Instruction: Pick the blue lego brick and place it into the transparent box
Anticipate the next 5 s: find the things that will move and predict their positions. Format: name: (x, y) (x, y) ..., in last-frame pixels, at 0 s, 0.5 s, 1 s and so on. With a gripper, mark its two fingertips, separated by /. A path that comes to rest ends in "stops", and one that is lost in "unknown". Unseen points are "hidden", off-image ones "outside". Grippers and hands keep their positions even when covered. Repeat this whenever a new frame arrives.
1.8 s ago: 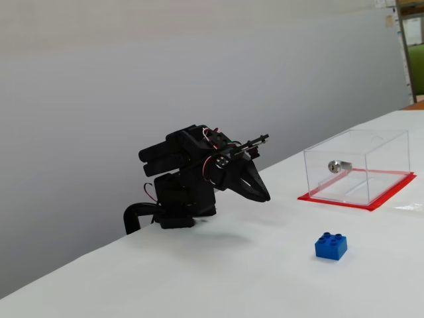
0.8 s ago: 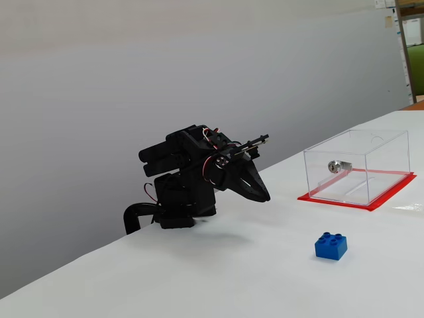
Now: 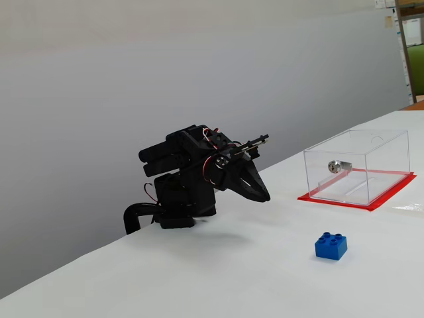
black robot gripper: (264, 201)/(269, 199) (264, 201)/(269, 199) (264, 201)/(269, 199) (264, 201)/(269, 199) (264, 201)/(269, 199) (264, 201)/(269, 199) (264, 201)/(269, 199) (271, 190)/(276, 188) (275, 180)/(282, 177) (273, 170)/(287, 166) (273, 160)/(294, 155)

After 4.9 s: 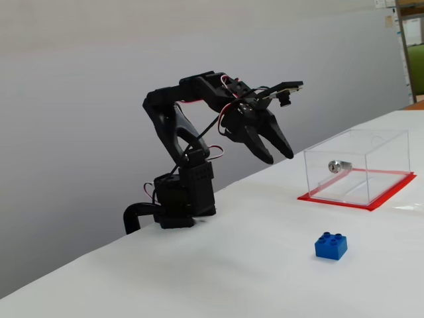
blue lego brick: (331, 246) (331, 246) (331, 246) (331, 246) (331, 246) (331, 246) (331, 246) (331, 246) (331, 246) (335, 237) (332, 200)
black robot gripper: (272, 163)/(291, 158) (279, 160)/(301, 155) (282, 204)/(307, 194) (296, 219)/(322, 207) (303, 236)/(329, 222) (317, 242)/(339, 228) (314, 255)/(337, 239) (315, 260)/(337, 241) (328, 256)/(339, 242) (332, 246)/(342, 233) (329, 208)/(338, 196)

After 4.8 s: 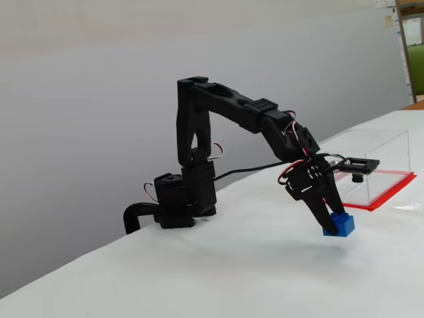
blue lego brick: (339, 225) (322, 163) (306, 101) (315, 82) (326, 65) (340, 76) (346, 85) (367, 165) (362, 187) stops
black robot gripper: (335, 233)/(345, 221) (319, 169)/(328, 159) (303, 105)/(311, 97) (316, 85)/(321, 80) (330, 67)/(332, 65) (345, 77)/(346, 76) (352, 85)/(354, 85) (352, 86)/(354, 85) (352, 86)/(354, 85) (346, 81)/(348, 80) (331, 63)/(333, 61)

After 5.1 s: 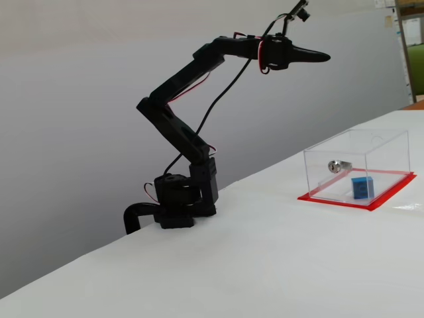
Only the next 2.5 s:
black robot gripper: (328, 58)/(330, 57) (299, 60)/(301, 58) (279, 104)/(282, 102) (272, 166)/(276, 164) (272, 189)/(276, 187) (264, 199)/(269, 196)

